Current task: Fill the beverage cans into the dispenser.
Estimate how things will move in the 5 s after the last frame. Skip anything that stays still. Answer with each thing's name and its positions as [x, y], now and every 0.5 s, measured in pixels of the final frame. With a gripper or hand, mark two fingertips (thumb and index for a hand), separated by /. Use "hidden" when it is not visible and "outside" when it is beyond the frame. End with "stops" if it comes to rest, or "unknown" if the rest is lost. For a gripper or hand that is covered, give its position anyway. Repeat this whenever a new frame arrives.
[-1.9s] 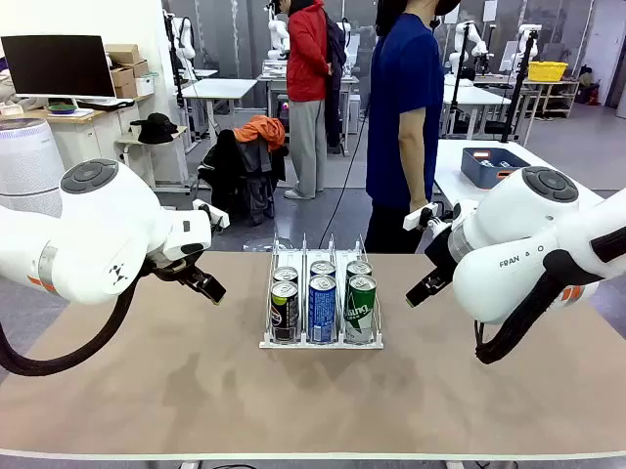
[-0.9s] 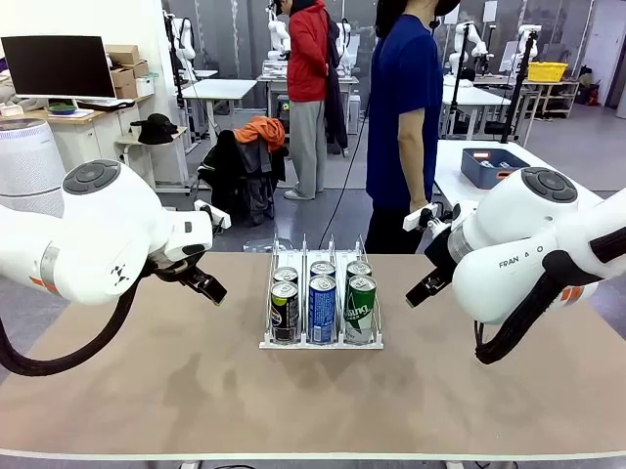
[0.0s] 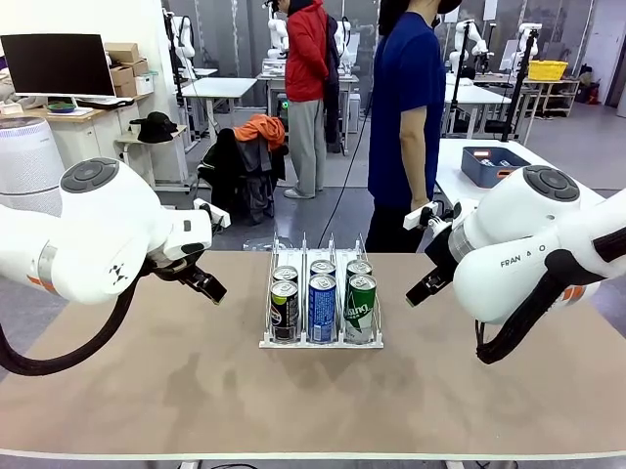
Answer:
robot's left gripper: [219, 308]/[189, 288] [220, 308]/[190, 288] [228, 289]/[201, 276] [198, 240]/[180, 229] [155, 203]/[139, 194] stops
robot's right gripper: [438, 289]/[408, 309] [438, 288]/[409, 307] [434, 263]/[408, 276] [452, 222]/[432, 229] [479, 183]/[459, 191] [480, 181]/[460, 190] [485, 155]/[467, 162] [496, 96]/[478, 101] [499, 76]/[480, 80] [507, 70]/[488, 74] [509, 71]/[491, 74]

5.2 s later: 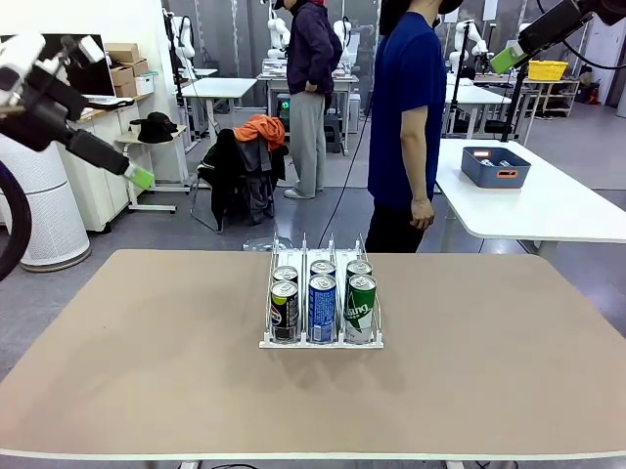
blue-gray plastic basket: [496, 167] [496, 167] [496, 167] [496, 167] [496, 167] [496, 167] [496, 167] [496, 167] [496, 167] [496, 166] [494, 152]
hand on the left: [432, 222]/[425, 228] [432, 222]/[425, 228] [433, 222]/[426, 228] [434, 222]/[427, 228] [434, 222]/[427, 228] [434, 222]/[427, 228] [434, 222]/[427, 228] [435, 221]/[428, 227] [457, 199]/[450, 209] [500, 163]/[494, 179] [502, 149]/[494, 167]
hand on the right: outside outside outside outside outside outside outside outside outside [473, 144]/[480, 150] [472, 131]/[480, 136]
robot's left gripper: [151, 190]/[136, 179] [132, 132]/[128, 124] [125, 99]/[119, 82] [125, 96]/[119, 79] [126, 81]/[121, 69] [132, 81]/[130, 72] stops

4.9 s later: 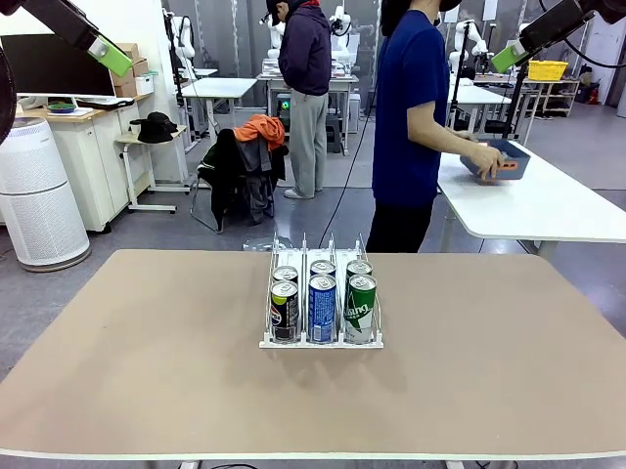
blue beverage can: [495, 158] hidden hidden hidden hidden [334, 150] [323, 157] [319, 155] [310, 159] stops
blue-gray plastic basket: [495, 160] [492, 117] [483, 116] [466, 124] [409, 138] [342, 152] [329, 161] [323, 160] [313, 165] stops
hand on the left: [503, 157]/[495, 177] [500, 113]/[492, 129] [478, 110]/[471, 128] [444, 116]/[440, 135] [370, 121]/[366, 140] [286, 125]/[283, 146] [275, 137]/[269, 149] [270, 138]/[262, 149] [260, 143]/[252, 153] [272, 136]/[264, 146] [289, 127]/[283, 136]
hand on the right: [473, 140]/[481, 145] [468, 98]/[474, 102] [472, 97]/[478, 102] [470, 104]/[477, 107] [432, 118]/[446, 122] [385, 134]/[406, 139] [372, 139]/[391, 156] [370, 137]/[386, 156] [361, 140]/[377, 160] stops

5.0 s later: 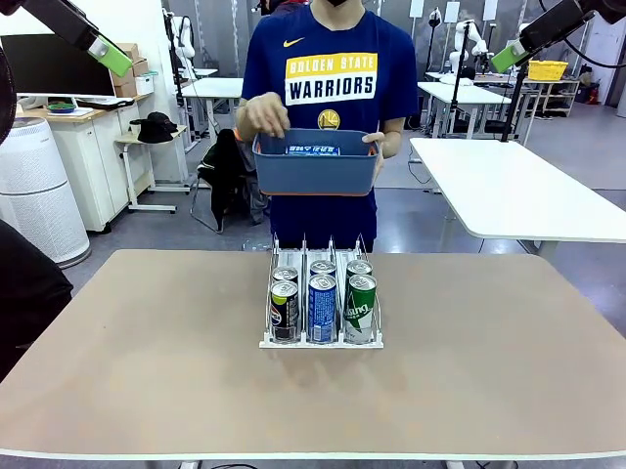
blue beverage can: [313, 157] hidden [313, 134] [266, 71] [233, 78] [204, 86] [203, 101] [201, 116] [202, 124] [205, 126] [206, 130]
blue-gray plastic basket: [316, 162] [316, 154] [320, 159] [323, 150] [322, 147] [321, 147] [321, 150] [322, 152] [325, 154] [330, 155] [333, 156]
hand on the left: [289, 127]/[283, 136] [306, 141]/[315, 140] [296, 133]/[309, 132] [259, 88]/[271, 98] [261, 88]/[244, 103] [235, 98]/[213, 112] [233, 112]/[211, 127] [232, 126]/[209, 142] [234, 132]/[210, 150] [237, 134]/[214, 153] [238, 137]/[215, 157]
hand on the right: [364, 139]/[381, 159] [364, 127]/[382, 150] [368, 134]/[385, 155] [372, 128]/[388, 151] [371, 126]/[388, 148] [370, 125]/[387, 148] [370, 127]/[387, 149] [371, 129]/[388, 151] [374, 131]/[391, 153] [379, 133]/[396, 155] [382, 134]/[399, 157]
robot's left gripper: [130, 78]/[128, 69] [130, 78]/[128, 69] [130, 78]/[128, 69] [130, 78]/[128, 69] [130, 78]/[128, 69] [130, 78]/[128, 69] [130, 78]/[128, 69] [130, 78]/[128, 69] [130, 78]/[128, 69] [123, 103]/[116, 93] [127, 120]/[120, 106]

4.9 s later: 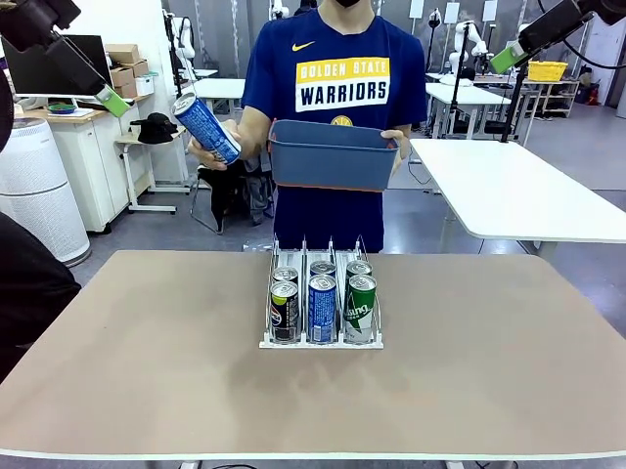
blue beverage can: [206, 130] [203, 132] [198, 134] [196, 134] [194, 135] [191, 135] stops
hand on the left: [239, 137]/[215, 156] [236, 139]/[212, 160] [231, 142]/[207, 161] [229, 143]/[205, 162] [227, 144]/[202, 163] [226, 145]/[200, 163] [224, 144]/[197, 164] stops
robot's left gripper: [126, 119]/[118, 106] [141, 123]/[134, 107] [160, 120]/[150, 101] [159, 120]/[150, 101] [164, 126]/[158, 106] [173, 131]/[169, 110] [180, 138]/[178, 118] [181, 145]/[178, 124] [183, 148]/[180, 127] [186, 145]/[183, 130] [187, 147]/[185, 133]

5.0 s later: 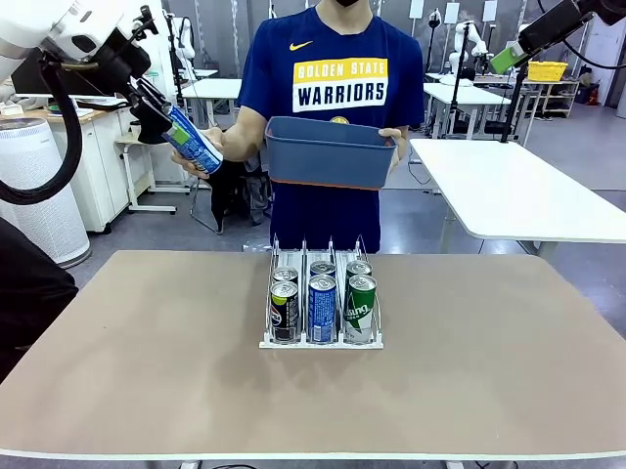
blue beverage can: [189, 138] [188, 139] [187, 140] [187, 141] [187, 141] [187, 142] [187, 142] [188, 143] [194, 149] [201, 159] [210, 176]
blue-gray plastic basket: [330, 152] [328, 152] [327, 152] [325, 152] [323, 152] [319, 152] [313, 153] [318, 149] [325, 149] [331, 150] [334, 150]
hand on the left: [222, 147]/[195, 166] [221, 148]/[191, 167] [219, 149]/[188, 168] [216, 148]/[183, 167] [205, 138]/[168, 158] [195, 129]/[156, 152] [201, 128]/[166, 157] [230, 123]/[231, 176] [252, 124]/[254, 170] [266, 124]/[269, 167] [270, 125]/[273, 167]
hand on the right: [379, 132]/[398, 154] [378, 132]/[397, 154] [377, 131]/[396, 154] [376, 131]/[395, 154] [374, 130]/[393, 154] [371, 131]/[389, 154] [364, 131]/[381, 154] [368, 126]/[386, 149] [375, 124]/[392, 147] [380, 123]/[396, 145] [383, 124]/[399, 145]
robot's left gripper: [187, 147]/[185, 133] [184, 150]/[183, 137] [185, 150]/[182, 136] [185, 150]/[182, 136] [185, 150]/[183, 137] [185, 151]/[183, 137] [185, 151]/[183, 137] [185, 151]/[183, 137] [189, 154]/[185, 141] [205, 176]/[196, 163] [218, 200]/[209, 187]

